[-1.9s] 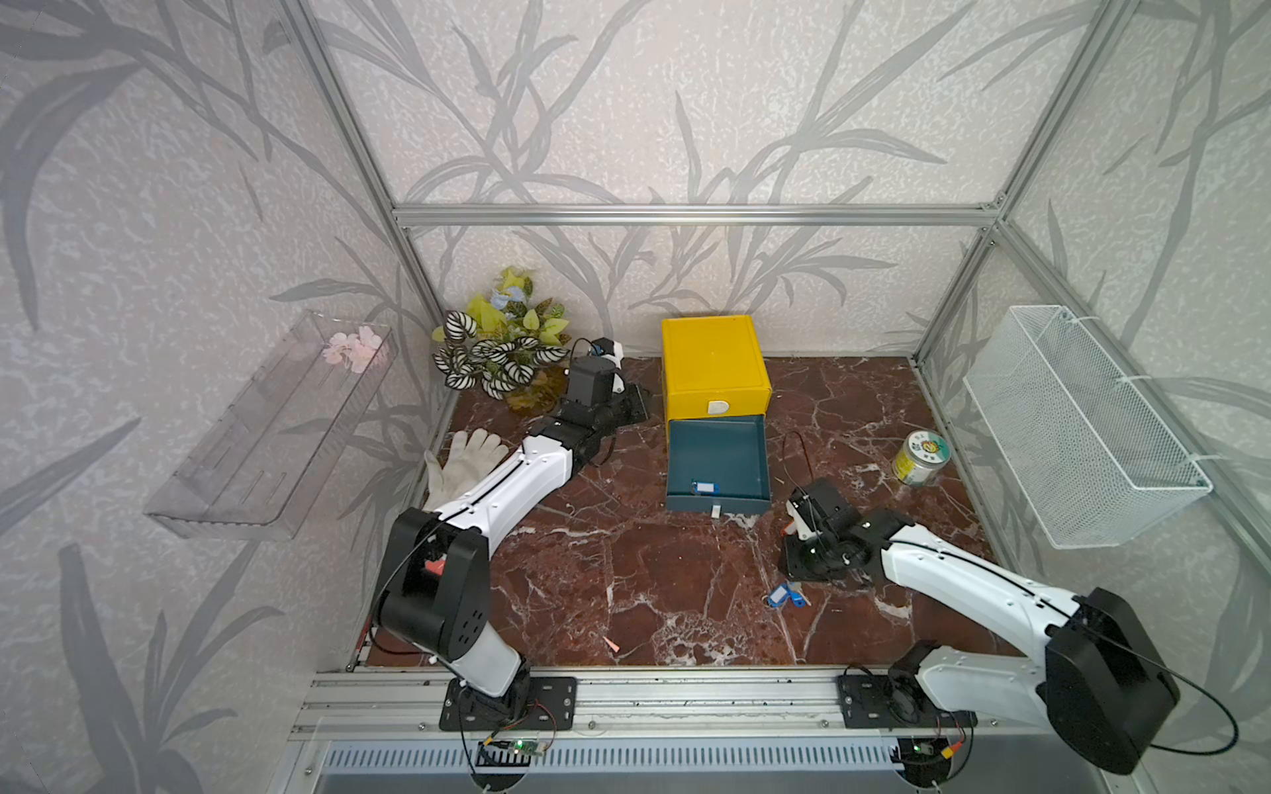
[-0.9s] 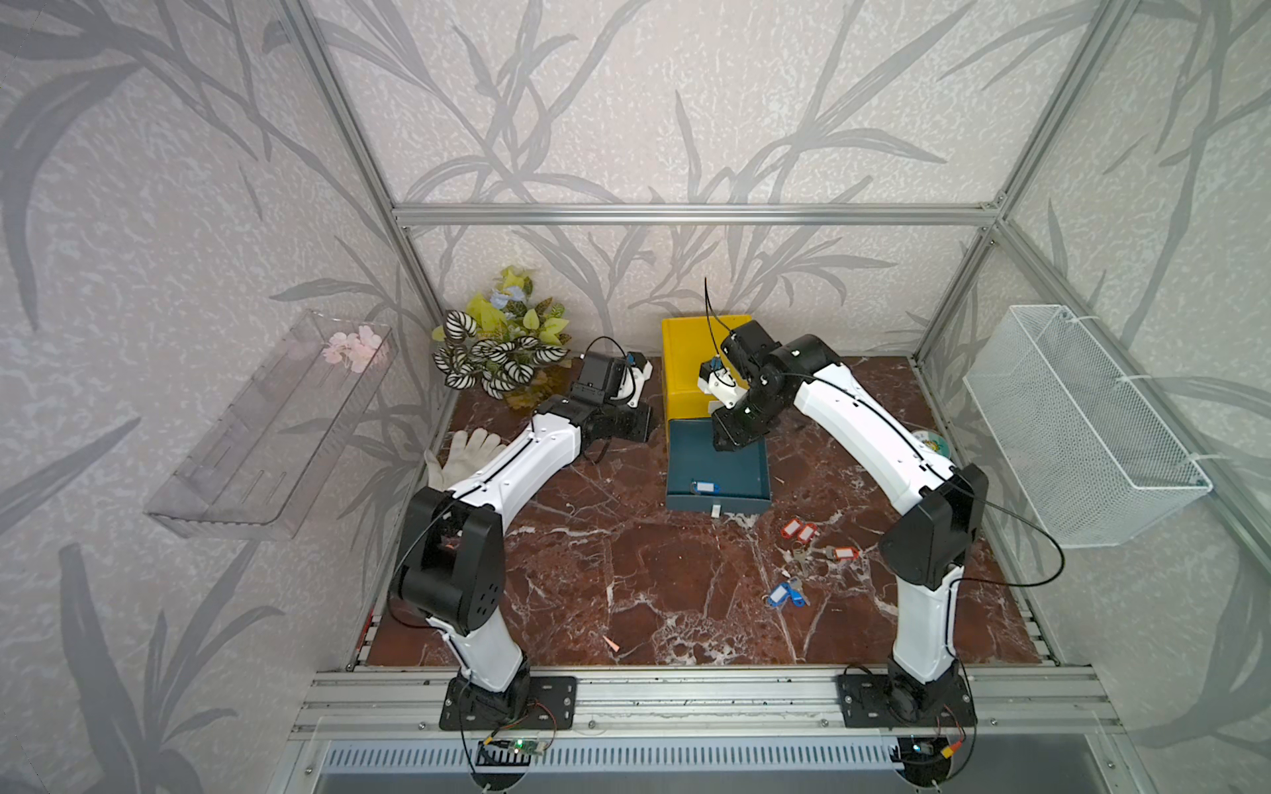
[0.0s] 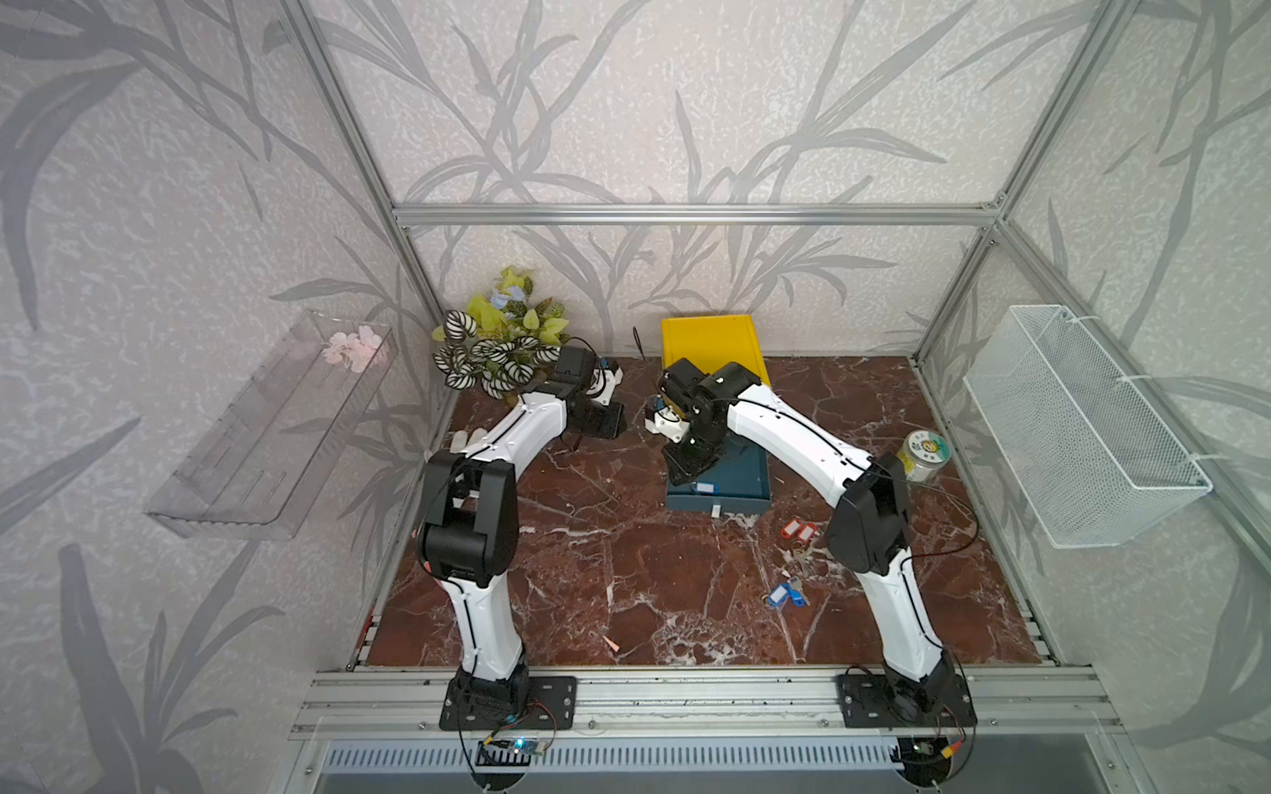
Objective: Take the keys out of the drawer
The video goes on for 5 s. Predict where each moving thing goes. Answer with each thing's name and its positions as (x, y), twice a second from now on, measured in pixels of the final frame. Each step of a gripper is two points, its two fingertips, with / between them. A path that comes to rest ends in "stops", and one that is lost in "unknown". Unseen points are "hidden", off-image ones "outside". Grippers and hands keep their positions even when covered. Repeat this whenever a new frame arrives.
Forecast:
key with blue tag: (703, 486) (703, 486) (703, 486) (703, 486) (703, 486) (703, 486) (706, 482) (732, 482) (783, 525) (814, 563) (800, 574)
robot's left gripper: (615, 426)/(625, 427) (611, 419)/(621, 420) (612, 415)/(622, 415) (612, 416)/(622, 416) (612, 415)/(622, 415) (612, 414)/(622, 414) (612, 411)/(622, 411) (620, 400)/(630, 402) (644, 378)/(654, 382) (657, 396)/(666, 401) (662, 443)/(670, 448)
robot's right gripper: (674, 483)/(684, 476) (685, 484)/(696, 478) (684, 476)/(696, 470) (687, 480)/(697, 475) (692, 481)/(697, 478) (696, 484)/(697, 483) (701, 471)/(702, 470) (734, 473)/(735, 472) (794, 514)/(796, 514) (820, 555)/(822, 555) (799, 561)/(825, 564)

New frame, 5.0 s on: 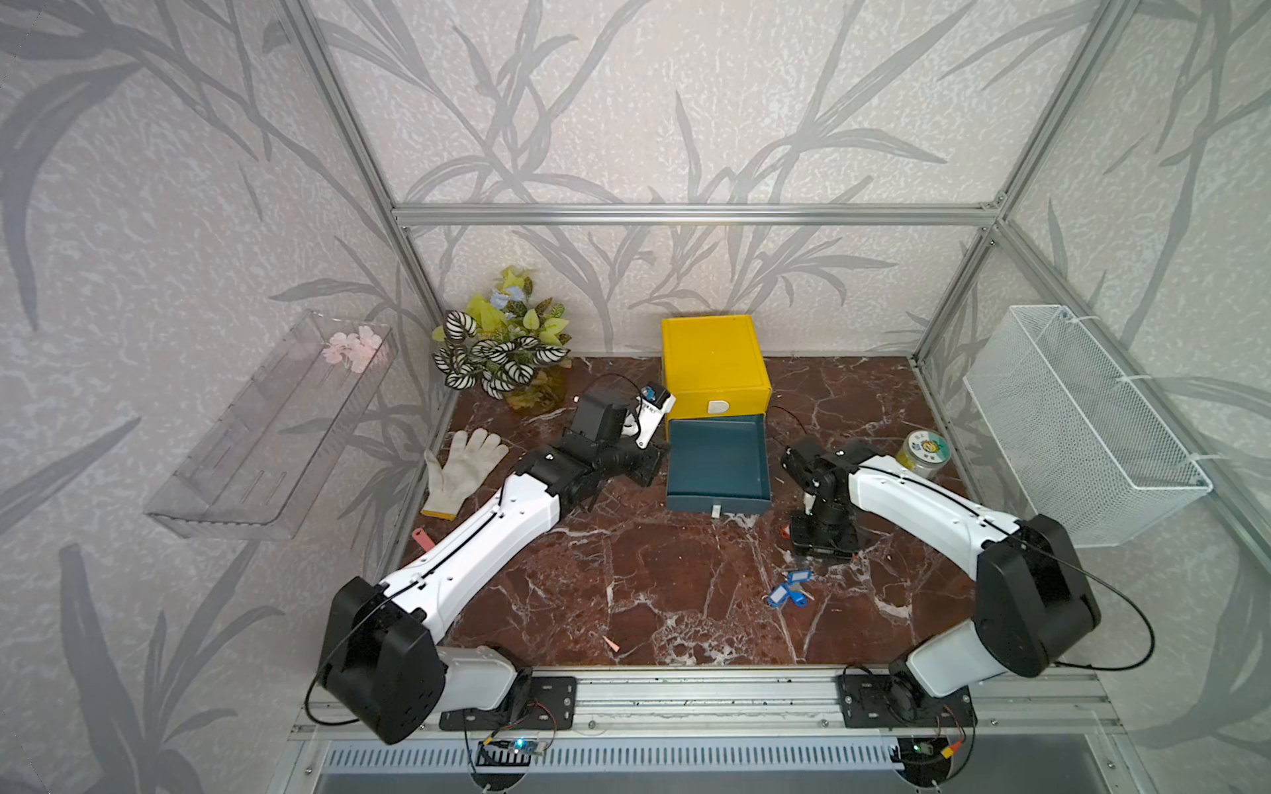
teal drawer: (717, 464) (717, 464) (717, 464) (717, 464) (717, 464) (721, 449) (715, 415) (714, 412) (706, 414) (697, 419) (695, 421)
robot's left gripper: (662, 443)/(670, 448) (685, 494)/(691, 500) (720, 531)/(726, 537) (729, 540)/(735, 546) (733, 515)/(739, 520) (740, 485)/(746, 489) (726, 442)/(732, 445) (721, 433)/(728, 436) (714, 430)/(723, 433) (669, 453)/(687, 455) (681, 458)/(705, 459)
robot's right gripper: (799, 561)/(825, 564) (790, 387)/(811, 391) (764, 368)/(782, 373) (761, 361)/(779, 365) (753, 362)/(771, 366) (751, 367)/(769, 371) (751, 367)/(768, 371) (751, 368)/(766, 373) (744, 380)/(759, 384) (734, 390)/(749, 394) (735, 391)/(749, 395)

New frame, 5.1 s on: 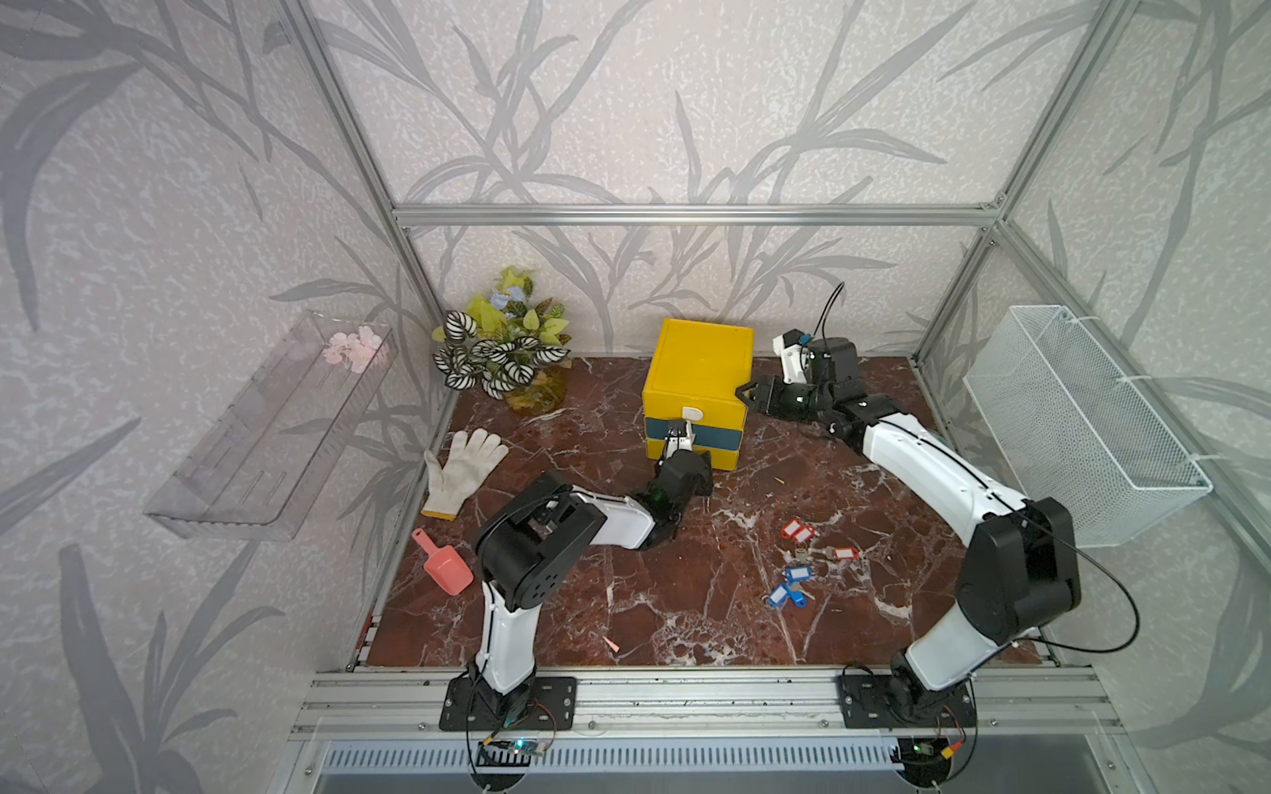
yellow drawer: (693, 439) (693, 439) (693, 439) (692, 441) (691, 444) (689, 461) (686, 475) (683, 485) stops
key with black tag: hidden hidden hidden hidden hidden (697, 455) (693, 469) (691, 479) stops
robot's left gripper: (683, 454)/(707, 454) (677, 458)/(700, 459) (682, 457)/(703, 458) (684, 457)/(700, 458) (682, 463)/(697, 465) (678, 489)/(694, 491) (672, 509)/(688, 511) (667, 515)/(689, 520) (635, 473)/(660, 475) (574, 400)/(596, 395) (584, 435)/(603, 433)
robot's right gripper: (736, 392)/(751, 396) (736, 393)/(751, 397) (736, 394)/(751, 398) (736, 394)/(751, 398) (736, 394)/(751, 398) (736, 394)/(751, 399) (737, 397)/(752, 401) (738, 397)/(753, 401) (750, 412)/(767, 410) (677, 456)/(692, 446) (678, 474)/(692, 464)

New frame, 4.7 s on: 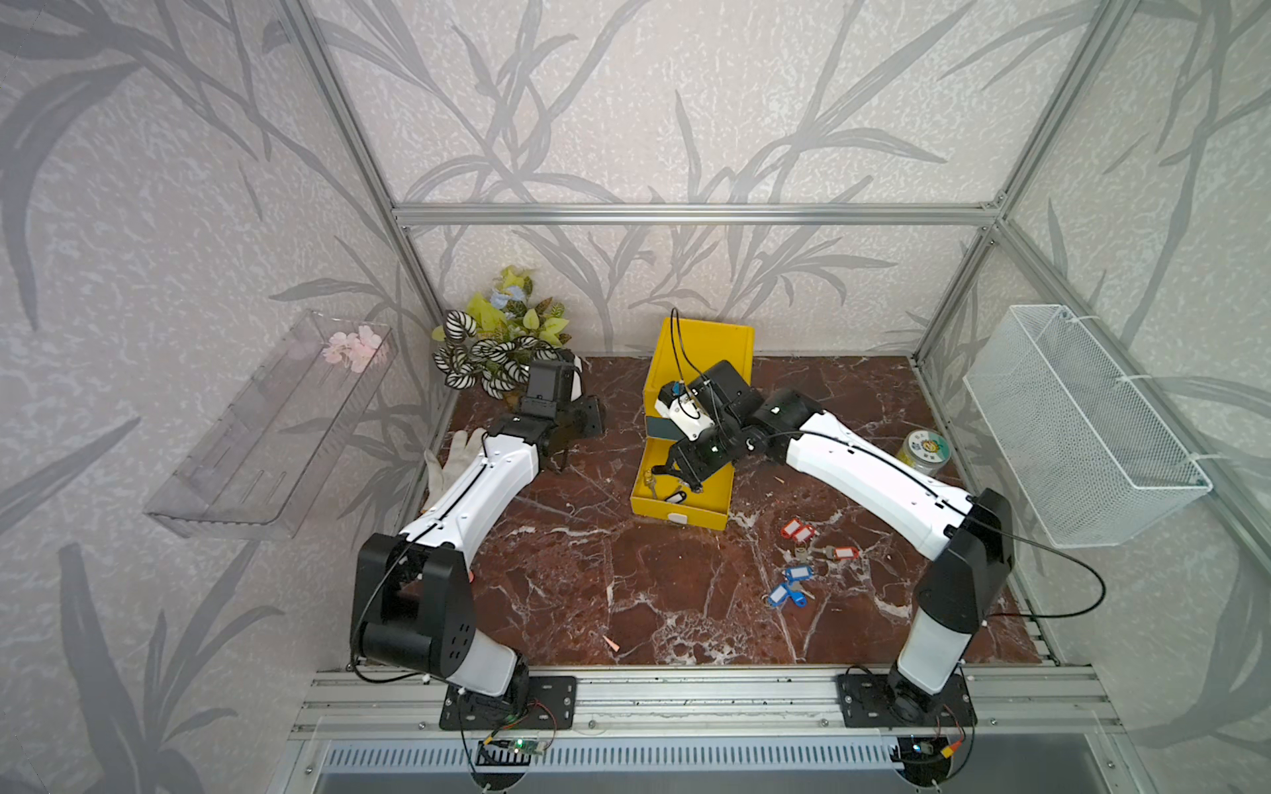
key with black tag: (691, 480) (691, 480) (691, 480) (691, 480) (691, 480) (691, 480) (699, 477) (736, 490) (770, 523) (781, 542) (785, 549)
robot's left gripper: (584, 414)/(605, 412) (586, 442)/(605, 442) (592, 448)/(609, 449) (594, 447)/(611, 447) (597, 452)/(614, 453) (597, 452)/(614, 453) (606, 435)/(622, 438) (623, 409)/(639, 414) (653, 405)/(668, 414) (652, 412)/(666, 420) (649, 427)/(660, 434)
robot's right gripper: (669, 469)/(684, 458) (681, 479)/(694, 470) (689, 481)/(702, 471) (700, 496)/(713, 487) (695, 487)/(705, 480) (700, 488)/(701, 486) (699, 472)/(701, 471) (742, 483)/(744, 482) (779, 525)/(781, 524) (770, 535)/(785, 532) (727, 455)/(740, 450)

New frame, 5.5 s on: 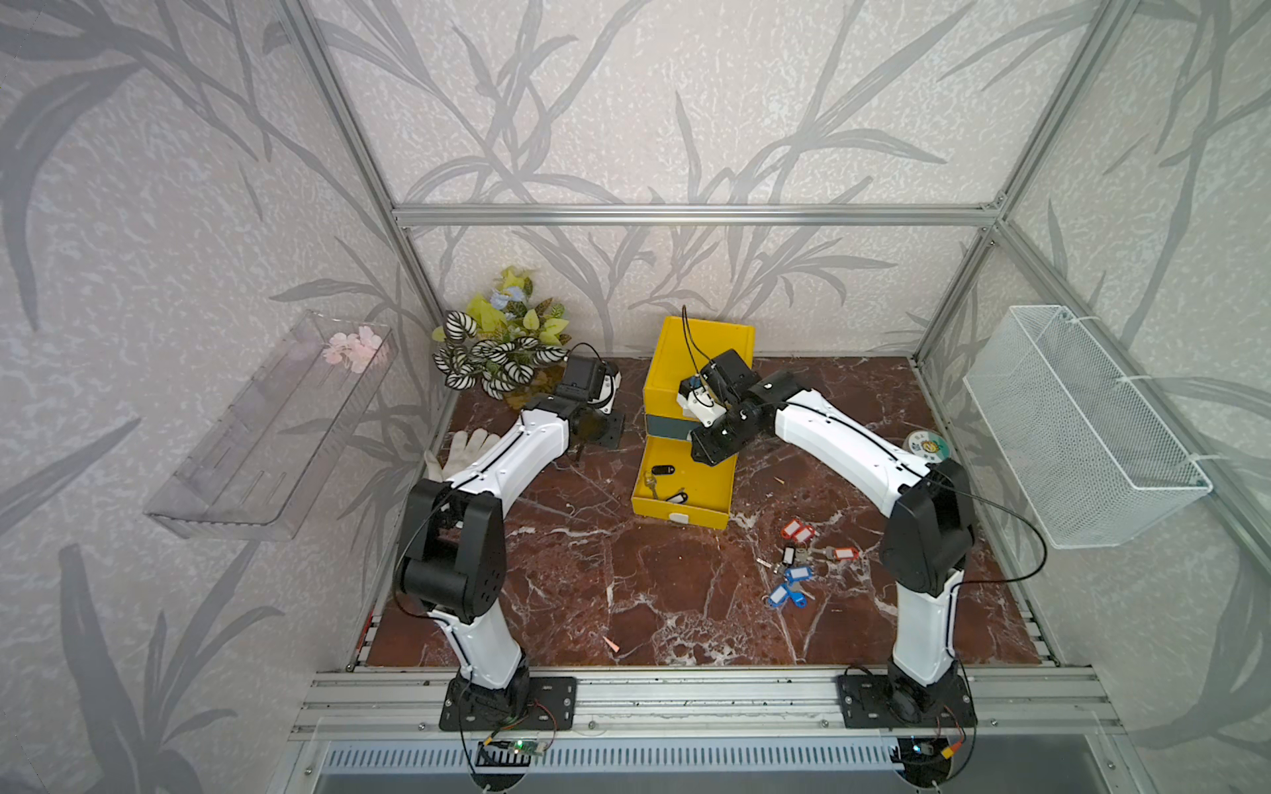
robot's right gripper: (693, 458)/(702, 453) (678, 484)/(687, 477) (670, 482)/(680, 474) (675, 502)/(686, 492) (680, 514)/(690, 503) (679, 506)/(688, 497) (690, 495)/(698, 488) (672, 499)/(683, 490) (694, 495)/(705, 484) (681, 498)/(691, 489) (672, 498)/(681, 489)

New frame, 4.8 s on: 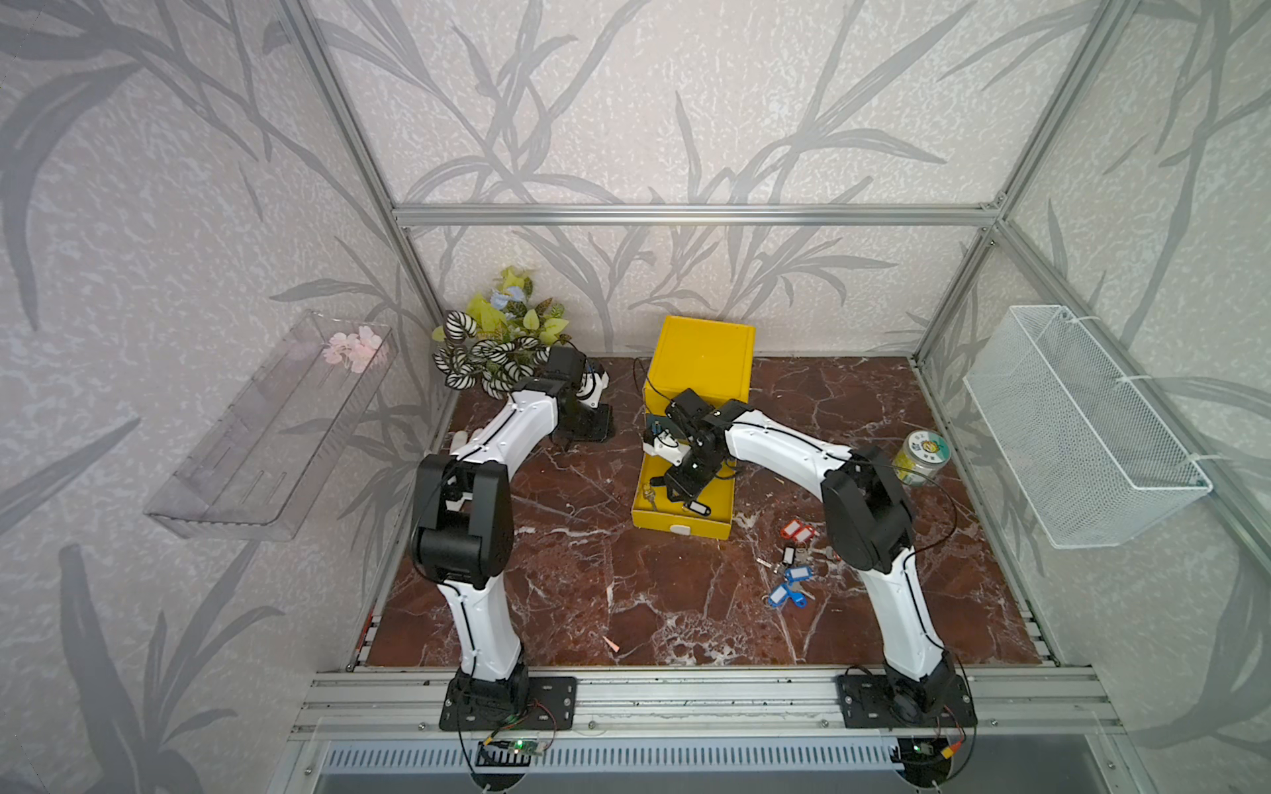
robot's right gripper: (671, 499)/(680, 490) (677, 502)/(686, 491) (682, 510)/(691, 499) (688, 504)/(694, 497) (679, 508)/(686, 499) (684, 503)/(689, 495) (688, 494)/(690, 491) (671, 499)/(678, 489) (678, 509)/(686, 497) (693, 497)/(698, 489) (702, 489)/(703, 487)

